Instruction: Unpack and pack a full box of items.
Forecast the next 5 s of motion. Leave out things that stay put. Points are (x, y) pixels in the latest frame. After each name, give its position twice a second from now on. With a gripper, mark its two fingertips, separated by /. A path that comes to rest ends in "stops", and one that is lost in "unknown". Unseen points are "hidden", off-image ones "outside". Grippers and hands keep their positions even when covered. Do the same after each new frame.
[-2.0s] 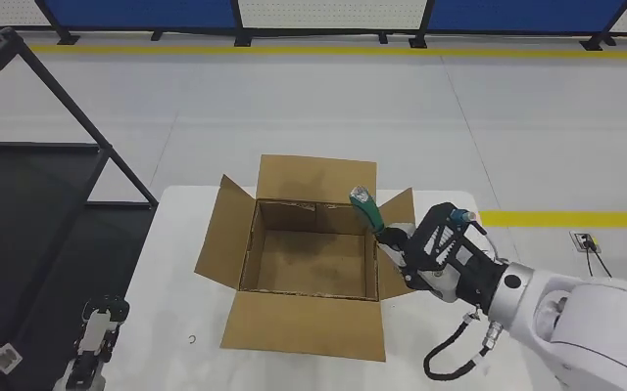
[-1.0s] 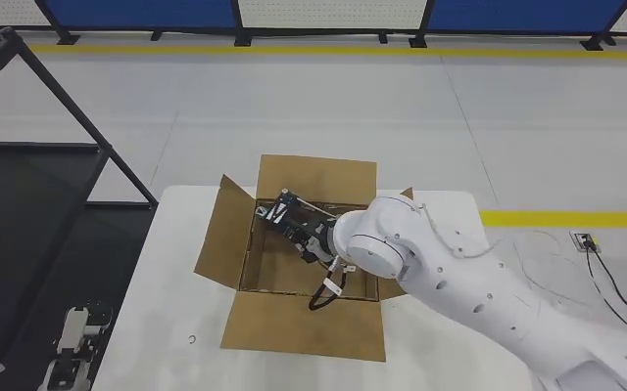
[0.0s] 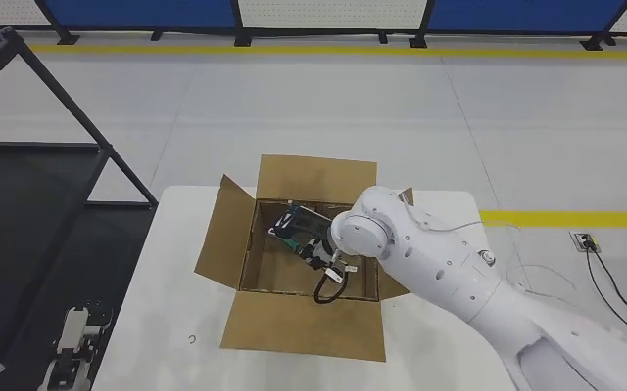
green-handled ratchet wrench: (303, 255) (312, 261) (315, 262) (318, 265) (321, 267) stops
robot's right gripper: (309, 260)/(310, 259) (314, 266)/(315, 265) (317, 268)/(318, 267) (322, 270)/(323, 269) (324, 274)/(326, 271) (319, 275)/(328, 266) (310, 260)/(320, 247) (302, 251)/(312, 232) (295, 243)/(303, 221) (279, 252)/(293, 204) (278, 259)/(301, 199)

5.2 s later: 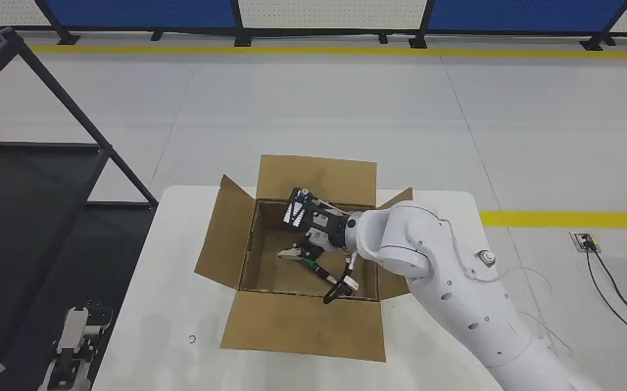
robot's right gripper: (280, 259)/(305, 199) (282, 253)/(308, 190) (375, 232)/(422, 176) (446, 249)/(502, 204) (441, 267)/(478, 226) (440, 268)/(476, 228) (432, 279)/(457, 234) (434, 280)/(454, 235) (436, 284)/(456, 241) (436, 278)/(451, 250) (436, 277)/(447, 257)

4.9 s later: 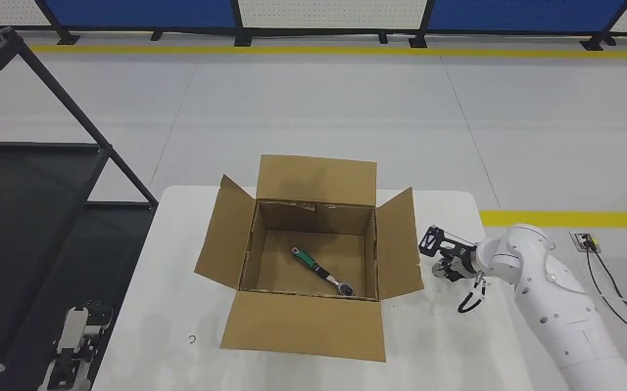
metal socket: (442, 268) (449, 256) (459, 240) (458, 237) (453, 243) (431, 235) (361, 236) (325, 231) (325, 231) (317, 232) (319, 236)
robot's right gripper: (436, 278)/(447, 256) (440, 266)/(446, 255) (458, 241)/(466, 229) (452, 249)/(461, 232) (452, 251)/(460, 235) (423, 244)/(431, 224) (352, 248)/(354, 227) (313, 243)/(314, 224) (313, 243)/(314, 224) (311, 243)/(314, 227) (316, 250)/(322, 238)

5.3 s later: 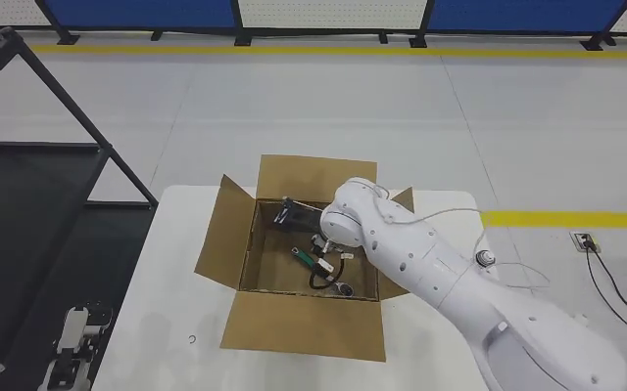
robot's right gripper: (315, 251)/(322, 239) (316, 247)/(324, 236) (318, 245)/(326, 235) (320, 247)/(328, 237) (319, 249)/(327, 239) (319, 250)/(327, 240) (316, 253)/(329, 238) (314, 250)/(328, 234) (313, 243)/(329, 225) (313, 240)/(331, 219) (310, 242)/(328, 215)

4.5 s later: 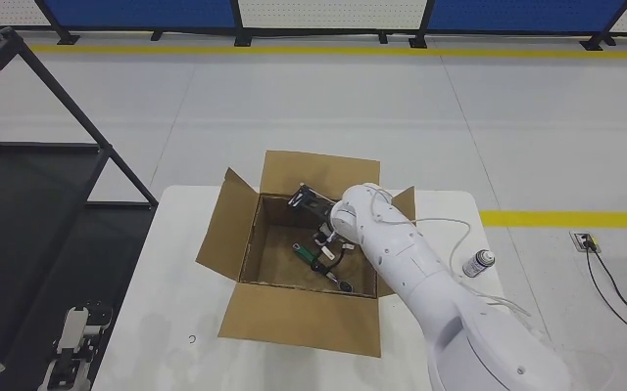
robot's right gripper: (313, 240)/(331, 219) (310, 242)/(328, 215) (302, 248)/(321, 215) (311, 253)/(332, 212) (342, 249)/(388, 196) (418, 254)/(480, 223) (456, 261)/(522, 249) (452, 262)/(517, 252) (463, 262)/(520, 259) (459, 263)/(511, 260) (474, 258)/(489, 257)

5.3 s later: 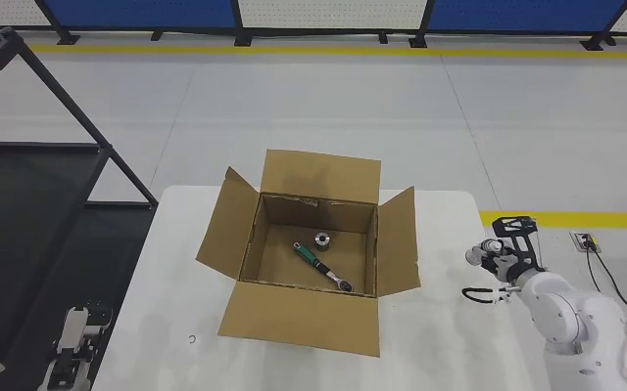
small spray can: (483, 251) (471, 234) (463, 236) (430, 233) (364, 231) (344, 234) (343, 237) (343, 239) (341, 241) stops
robot's right gripper: (476, 249)/(492, 247) (463, 234)/(482, 228) (451, 238)/(471, 231) (430, 233)/(450, 222) (348, 233)/(363, 217) (327, 229)/(341, 216) (336, 241)/(349, 230) (333, 245)/(346, 235) (333, 244)/(346, 236) (332, 249)/(349, 238) (332, 251)/(350, 239)

